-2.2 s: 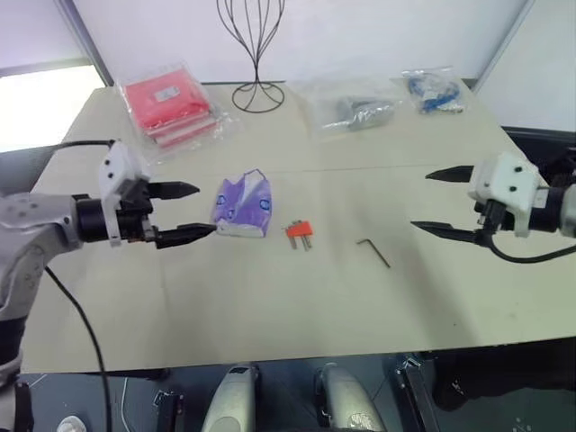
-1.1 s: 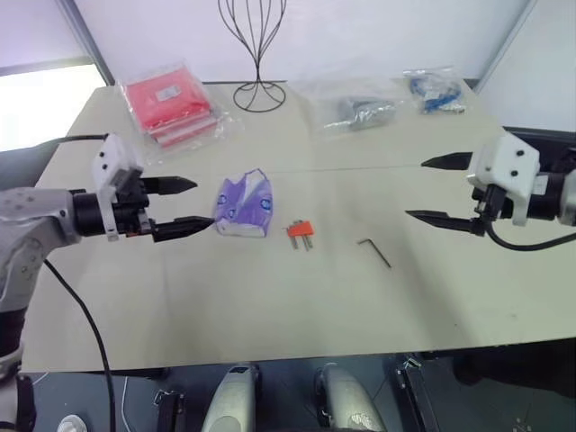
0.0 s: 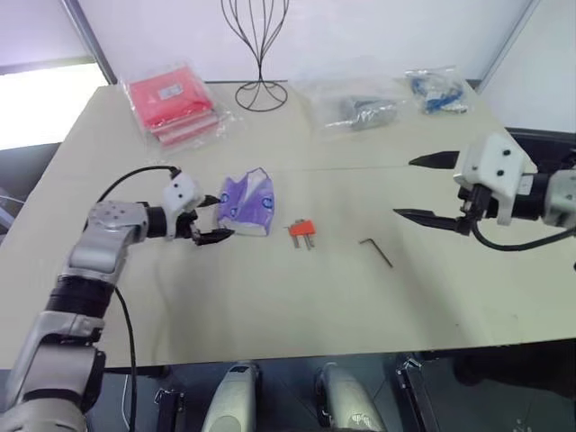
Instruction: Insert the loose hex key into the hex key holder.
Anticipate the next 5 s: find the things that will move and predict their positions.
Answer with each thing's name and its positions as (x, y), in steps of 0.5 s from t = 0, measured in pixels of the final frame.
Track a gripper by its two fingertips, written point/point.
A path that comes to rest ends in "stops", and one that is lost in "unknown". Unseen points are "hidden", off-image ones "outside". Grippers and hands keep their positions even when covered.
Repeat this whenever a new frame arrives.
purple tissue pack: (244, 206) (229, 195) (153, 181) (56, 201) (36, 226) (35, 232) (33, 234) (29, 235) (22, 238) stops
orange hex key holder with keys: (300, 232) (300, 232) (300, 232) (300, 232) (300, 232) (299, 231) (298, 230) (295, 230) (291, 230) (286, 230) (287, 225)
L-shaped metal hex key: (376, 251) (376, 251) (376, 251) (376, 251) (376, 251) (375, 250) (374, 248) (372, 248) (367, 247) stops
left gripper: (220, 201)/(235, 231) (220, 202)/(228, 217) (151, 193)/(156, 196) (57, 206)/(62, 208) (26, 223)/(59, 225) (91, 191)/(134, 204) (175, 171)/(206, 197) (194, 191)/(218, 221) (190, 193)/(215, 223) (187, 191)/(213, 221) (187, 185)/(214, 215)
right gripper: (408, 163)/(392, 210) (407, 161)/(390, 208) (401, 162)/(383, 208) (390, 163)/(375, 209) (388, 164)/(373, 210) (365, 175)/(357, 218) (330, 192)/(329, 229) (309, 202)/(310, 234) (301, 205)/(301, 236) (292, 213)/(293, 235) (293, 213)/(292, 228)

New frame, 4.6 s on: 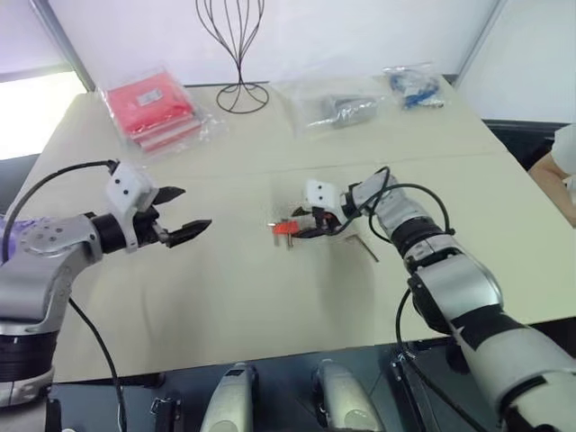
purple tissue pack: (17, 241) (22, 242) (24, 241) (27, 240) (28, 240) (29, 240) (29, 240) (29, 239) (30, 238) (33, 237) (35, 234)
orange hex key holder with keys: (285, 230) (287, 223) (283, 196) (280, 168) (277, 167) (275, 170) stops
left gripper: (186, 191)/(212, 220) (187, 184)/(214, 213) (222, 175)/(244, 204) (256, 167)/(273, 194) (264, 158)/(283, 183) (267, 149)/(286, 173) (274, 158)/(282, 169) (277, 162)/(281, 167) stops
right gripper: (291, 215)/(291, 235) (293, 212)/(292, 226) (292, 183)/(292, 199) (290, 154)/(292, 172) (287, 152)/(289, 172) (284, 156)/(286, 175) (285, 155)/(288, 175) (286, 149)/(288, 175) (321, 137)/(314, 179) (355, 188)/(346, 232) (365, 230)/(356, 261)

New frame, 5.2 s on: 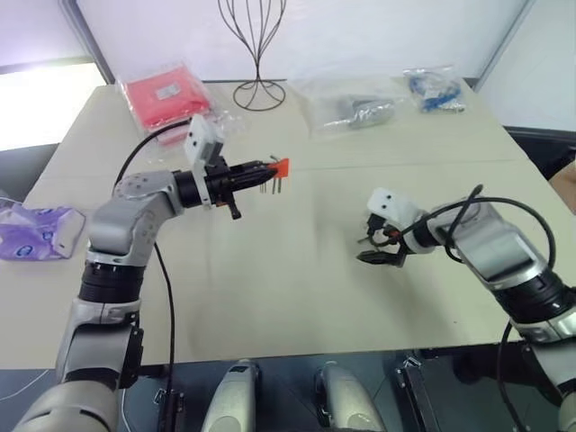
orange hex key holder with keys: (274, 171) (274, 171) (277, 169) (279, 166) (284, 164) stops
L-shaped metal hex key: (376, 249) (377, 249) (348, 178) (316, 116) (299, 113) (300, 125) (300, 126) (300, 126) (300, 126) (300, 128) (298, 138)
left gripper: (275, 166)/(278, 170) (275, 166)/(278, 170) (278, 163)/(281, 168) (280, 160)/(284, 165) (284, 158)/(287, 162) stops
right gripper: (367, 234)/(356, 257) (364, 235)/(360, 239) (348, 159)/(345, 162) (325, 85)/(320, 90) (306, 83)/(301, 89) (307, 95)/(301, 101) (305, 95)/(301, 102) (306, 95)/(302, 102) (307, 95)/(303, 102) (307, 96)/(302, 103) (299, 102)/(291, 116)

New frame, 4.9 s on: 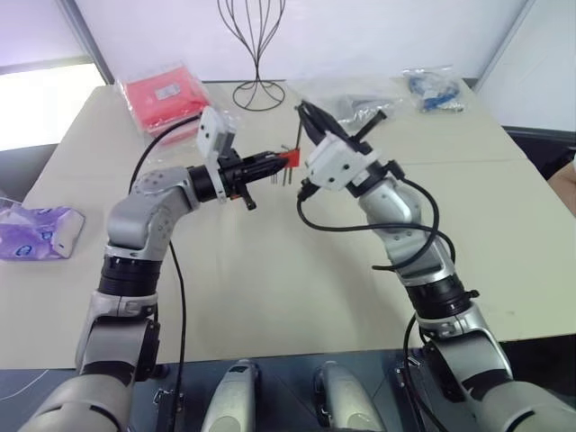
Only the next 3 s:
orange hex key holder with keys: (284, 163) (286, 161) (315, 189) (354, 214) (366, 231) (356, 236) (356, 237)
L-shaped metal hex key: (299, 131) (295, 165) (324, 192) (363, 218) (374, 233) (364, 237) (364, 237)
left gripper: (285, 156)/(289, 160) (286, 154)/(290, 159) (314, 181)/(318, 186) (354, 206)/(358, 212) (367, 222)/(370, 227) (344, 220)/(352, 226) (292, 192)/(315, 206)
right gripper: (302, 100)/(298, 107) (286, 112)/(263, 154) (365, 167)/(343, 210) (407, 185)/(384, 229) (415, 186)/(390, 230) (412, 182)/(388, 227) (409, 185)/(387, 229)

